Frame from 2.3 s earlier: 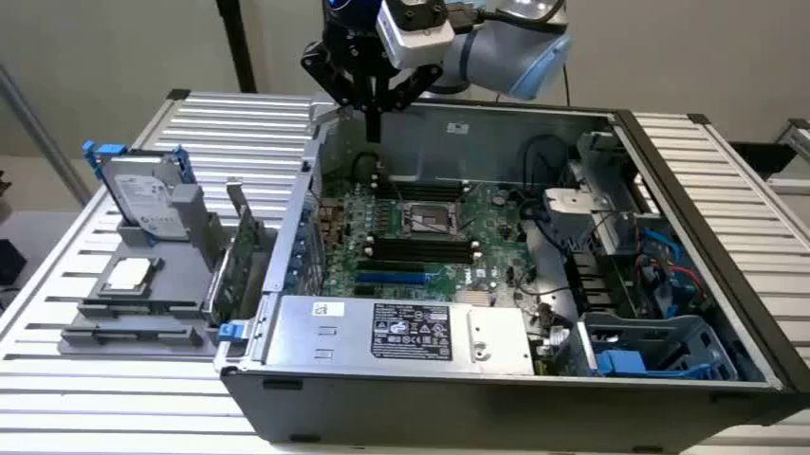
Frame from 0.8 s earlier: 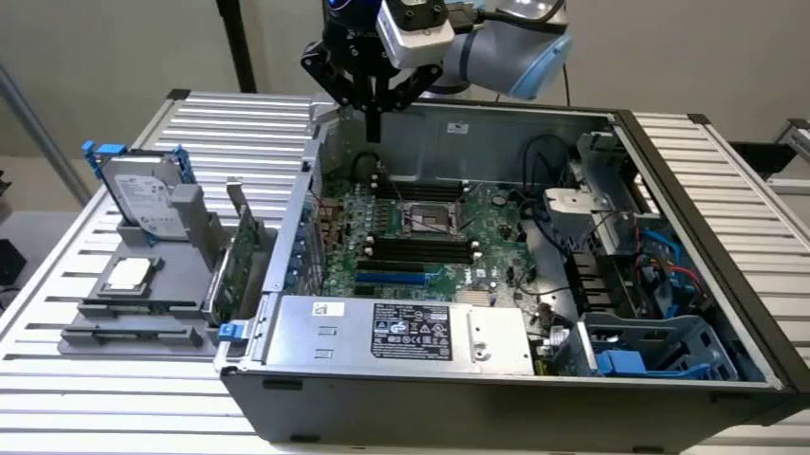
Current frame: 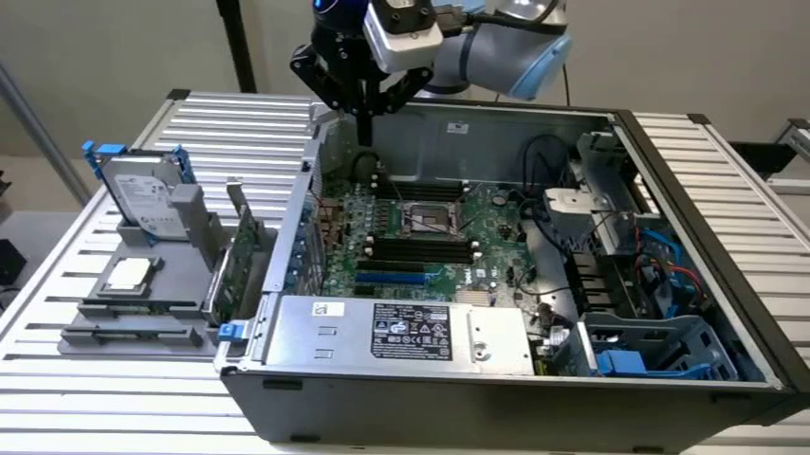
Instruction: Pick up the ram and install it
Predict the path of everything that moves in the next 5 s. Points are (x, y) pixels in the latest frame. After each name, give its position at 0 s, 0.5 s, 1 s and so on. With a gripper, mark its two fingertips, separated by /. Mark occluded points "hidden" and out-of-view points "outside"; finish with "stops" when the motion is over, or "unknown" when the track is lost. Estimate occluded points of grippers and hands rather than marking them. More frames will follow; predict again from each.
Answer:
gripper: (367, 144)/(367, 144) (348, 151)/(348, 151) (326, 157)/(326, 157) (303, 163)/(303, 163) (278, 168)/(278, 168) (253, 173)/(253, 173) (227, 179)/(227, 179) (200, 184)/(200, 184) (175, 191)/(175, 191) (152, 199)/(152, 199) (130, 207)/(130, 207)

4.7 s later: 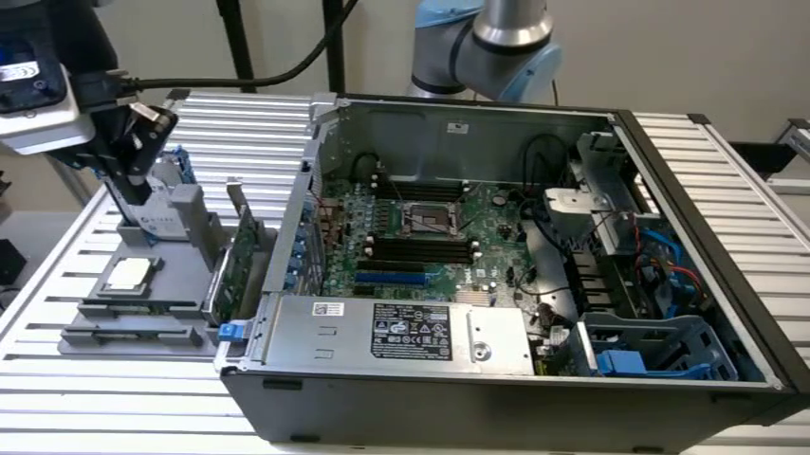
gripper: (143, 202)/(143, 202) (122, 210)/(122, 210) (112, 219)/(112, 219) (104, 230)/(104, 230) (93, 236)/(93, 236) (89, 236)/(89, 236) stops

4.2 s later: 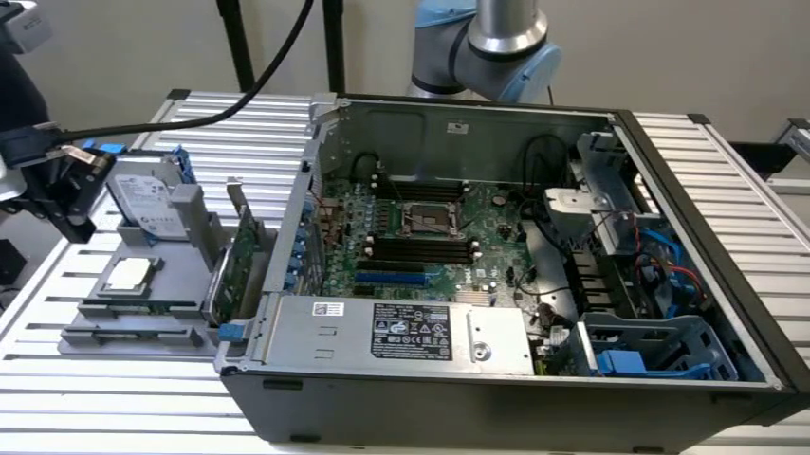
gripper: (89, 239)/(89, 239) (89, 241)/(89, 241) (90, 243)/(90, 243) (90, 245)/(90, 245) (91, 247)/(91, 247) (92, 249)/(92, 249) (93, 252)/(93, 252) (94, 254)/(94, 254) (94, 257)/(94, 257) stops

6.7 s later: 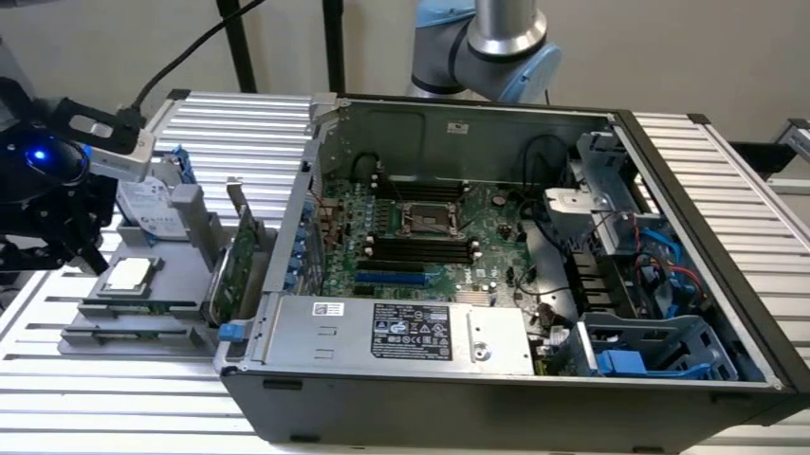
gripper: (100, 271)/(100, 271) (102, 275)/(102, 275) (104, 280)/(104, 280) (107, 285)/(107, 285) (110, 290)/(110, 290) (114, 296)/(114, 296) (117, 302)/(117, 302) (120, 307)/(120, 307) (123, 313)/(123, 313) (134, 280)/(108, 348) (136, 286)/(111, 353)

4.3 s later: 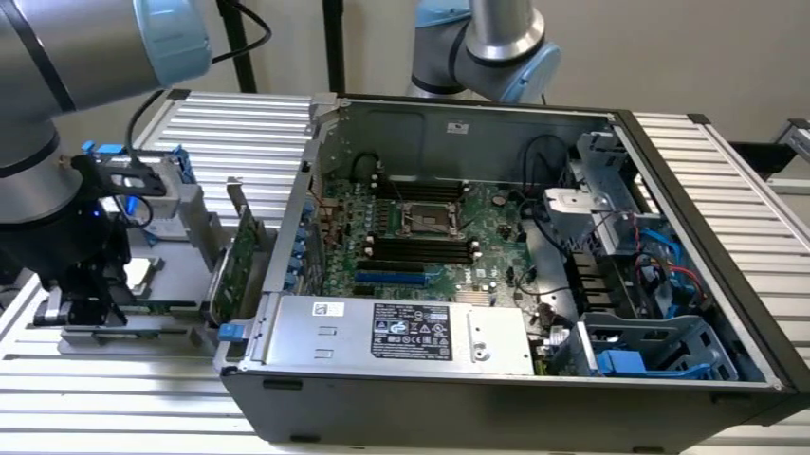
gripper: (132, 278)/(106, 346) (135, 283)/(110, 351) (138, 289)/(113, 357) (141, 294)/(117, 361) (143, 296)/(121, 363) (144, 294)/(122, 361) (144, 296)/(121, 363) (144, 296)/(120, 364) (144, 297)/(120, 364) (137, 334)/(137, 334) (137, 334)/(137, 334)

